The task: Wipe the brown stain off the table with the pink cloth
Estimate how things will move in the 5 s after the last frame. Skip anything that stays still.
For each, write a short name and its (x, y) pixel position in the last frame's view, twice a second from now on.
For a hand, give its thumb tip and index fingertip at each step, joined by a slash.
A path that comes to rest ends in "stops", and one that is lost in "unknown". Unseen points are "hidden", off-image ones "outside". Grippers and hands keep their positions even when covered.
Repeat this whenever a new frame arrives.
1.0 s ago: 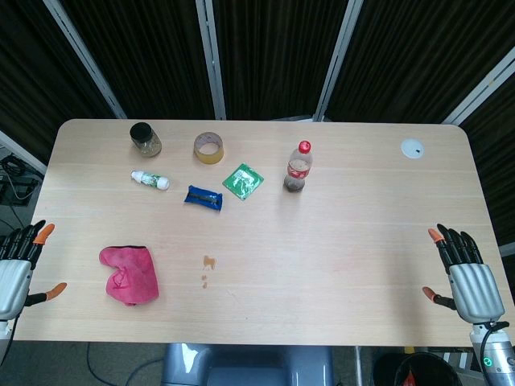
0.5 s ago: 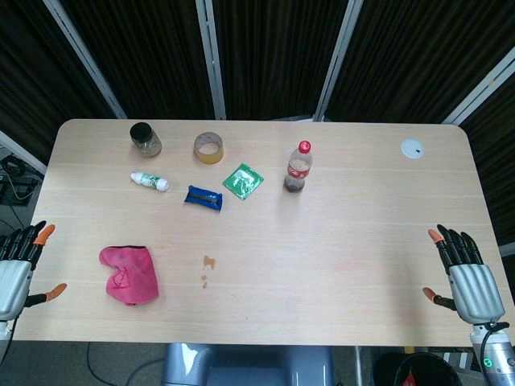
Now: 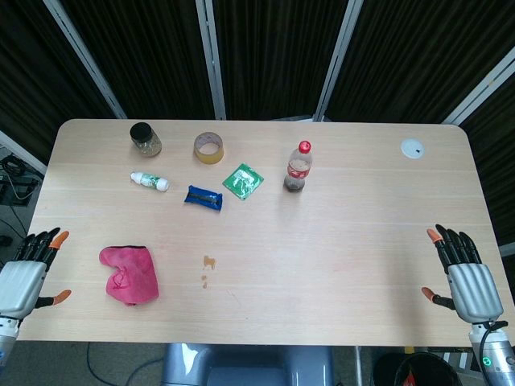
pink cloth: (132, 274) (132, 274) (132, 274) (133, 275) (153, 255) (199, 249) (220, 269) (207, 268) (188, 261) (200, 276) (210, 283)
left hand: (71, 291)/(68, 232) (93, 301)/(105, 248) (109, 305)/(121, 253) (120, 293)/(127, 261) (142, 267)/(145, 240) (186, 261)/(192, 234) (208, 279)/(216, 254) (195, 278)/(204, 254) (175, 271)/(183, 246) (187, 286)/(197, 260) (197, 293)/(207, 268)

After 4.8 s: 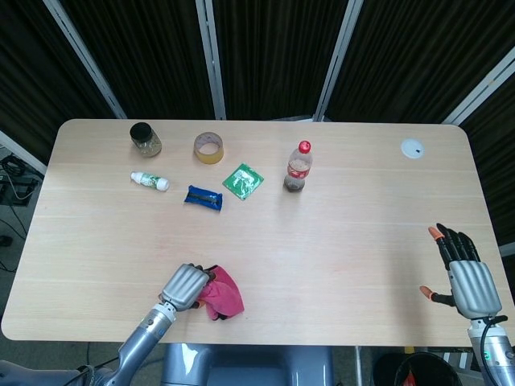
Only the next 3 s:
pink cloth: (218, 292) (198, 270) (192, 255) (212, 258) (183, 248) (154, 241) (158, 244)
left hand: (205, 302)/(216, 276) (186, 281)/(194, 255) (180, 267)/(186, 241) (201, 269)/(206, 243) (171, 261)/(175, 234) (141, 258)/(142, 223) (131, 263)/(134, 209)

